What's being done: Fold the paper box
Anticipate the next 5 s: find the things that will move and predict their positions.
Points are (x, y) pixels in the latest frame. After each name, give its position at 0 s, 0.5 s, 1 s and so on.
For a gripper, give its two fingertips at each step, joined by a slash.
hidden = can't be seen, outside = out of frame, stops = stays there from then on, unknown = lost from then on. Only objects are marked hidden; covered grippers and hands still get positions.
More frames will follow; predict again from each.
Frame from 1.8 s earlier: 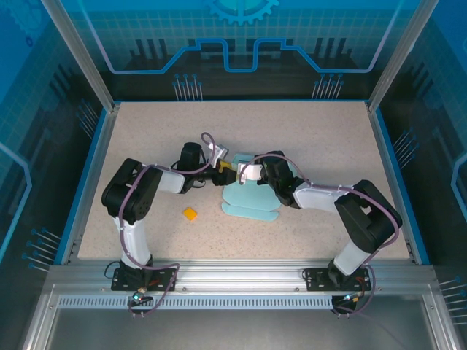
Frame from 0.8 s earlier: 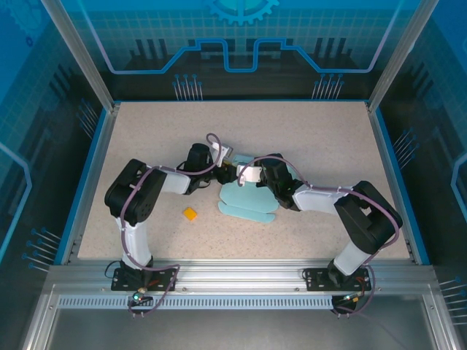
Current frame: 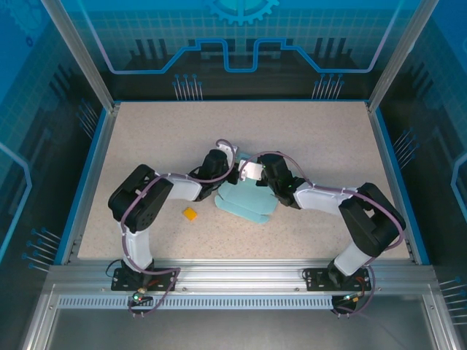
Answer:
robot's left gripper: (236, 164)/(240, 165) (235, 164)/(238, 164) (235, 163)/(238, 164) (228, 164)/(237, 166) (224, 166)/(236, 169) (225, 169)/(236, 172) (229, 168)/(235, 170) (230, 168)/(233, 168) (231, 166)/(235, 167) (226, 164)/(236, 166) (227, 162)/(235, 164)

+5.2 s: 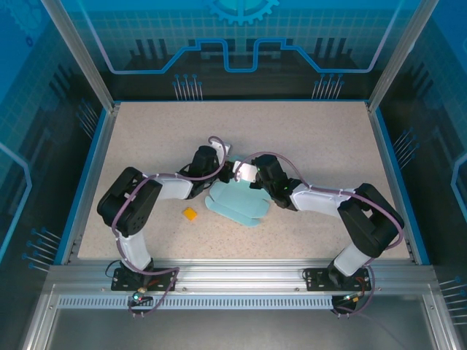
robot's left gripper: (229, 162)/(235, 165) (231, 163)/(234, 164) (228, 160)/(235, 162) (224, 162)/(235, 166) (226, 167)/(233, 170) (232, 169)/(234, 170) (233, 169)/(234, 170) stops
robot's right gripper: (252, 164)/(252, 164) (251, 164)/(251, 164) (252, 162)/(252, 162) (251, 163)/(251, 162) (252, 163)/(252, 162) (252, 165)/(252, 164) (250, 167)/(251, 164) (246, 172)/(252, 160) (247, 146)/(257, 140) (242, 158)/(251, 155) (241, 159)/(250, 156)

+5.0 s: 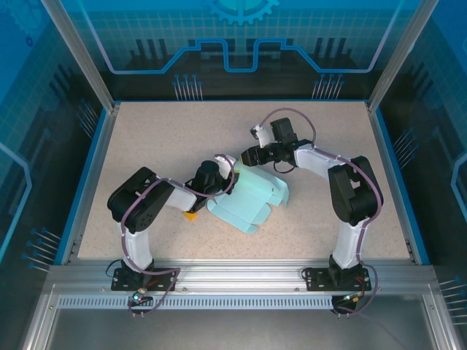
light blue paper box: (245, 194) (246, 195) (245, 195) (244, 196) (244, 196) (244, 196) (244, 195) (244, 193) (242, 188) (239, 182) (237, 179)
robot's left gripper: (235, 171)/(237, 172) (235, 171)/(238, 173) (235, 171)/(238, 173) (236, 172)/(238, 173) (236, 172)/(238, 173) (236, 172)/(238, 173) (236, 172)/(238, 173) (235, 171)/(236, 172) (229, 170)/(230, 170) (221, 164)/(223, 164) (219, 164)/(221, 165)
robot's right gripper: (241, 159)/(250, 156) (239, 159)/(248, 155) (241, 162)/(249, 157) (241, 162)/(249, 157) (243, 165)/(252, 162) (244, 166)/(252, 163) (244, 167)/(252, 163) (249, 164)/(259, 160) (261, 160)/(273, 156) (253, 161)/(268, 153) (246, 169)/(260, 164)

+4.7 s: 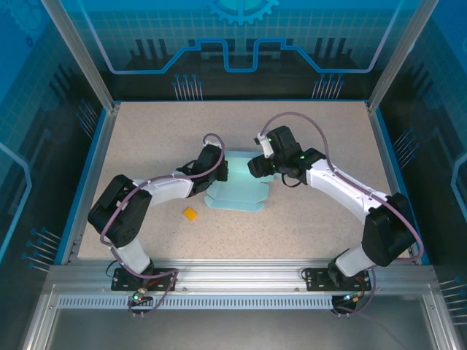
robot's left gripper: (220, 165)/(222, 165) (217, 164)/(219, 164) (216, 163)/(218, 163) (216, 162)/(218, 162) (217, 160)/(218, 161) (217, 160)/(219, 160) (216, 161)/(218, 161) (216, 160)/(218, 160) (212, 158)/(214, 158) stops
robot's right gripper: (253, 166)/(268, 159) (241, 166)/(255, 162) (251, 173)/(265, 170) (258, 177)/(273, 174) (255, 175)/(269, 173) (251, 173)/(263, 169) (245, 175)/(255, 172) (250, 172)/(261, 168) (264, 167)/(276, 160) (276, 159)/(285, 157) (263, 167)/(272, 163)

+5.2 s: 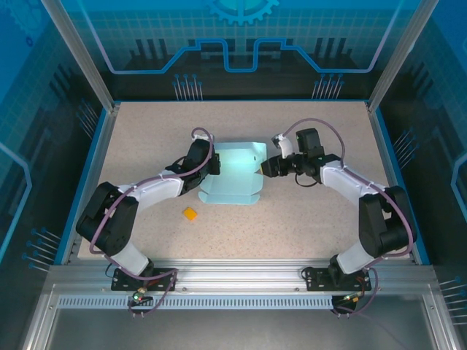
robot's right gripper: (260, 167)/(268, 164) (263, 165)/(273, 159) (280, 158)/(289, 155) (266, 161)/(274, 157) (262, 160)/(266, 155) (258, 161)/(261, 157) (251, 162)/(256, 156) (247, 160)/(253, 155) (247, 156)/(253, 153) (252, 150)/(256, 149) (256, 148)/(258, 147)

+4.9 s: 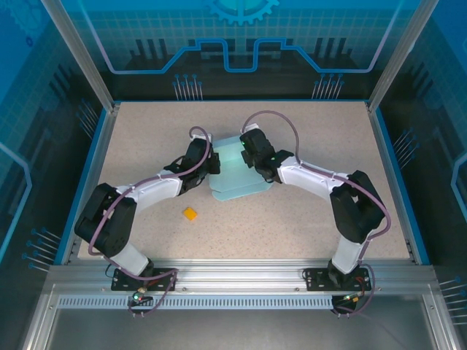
light blue paper box: (236, 168) (238, 168) (236, 169) (235, 171) (234, 173) (237, 180) (244, 191) (246, 194) (246, 192) (239, 187) (231, 183)
robot's left gripper: (213, 158)/(215, 158) (215, 160)/(216, 160) (214, 161)/(216, 161) (214, 162)/(215, 162) (214, 162)/(216, 162) (218, 162)/(219, 162) (235, 173)/(237, 173) (235, 171)/(236, 171) (233, 167)/(234, 167) (230, 168)/(232, 169) (218, 166)/(220, 167)
robot's right gripper: (255, 148)/(258, 147) (257, 147)/(259, 146) (254, 150)/(259, 148) (253, 155)/(264, 150) (245, 159)/(260, 154) (253, 142)/(269, 135) (260, 161)/(272, 158) (257, 170)/(267, 167) (255, 167)/(265, 165) (258, 162)/(271, 159) (268, 148)/(281, 145)

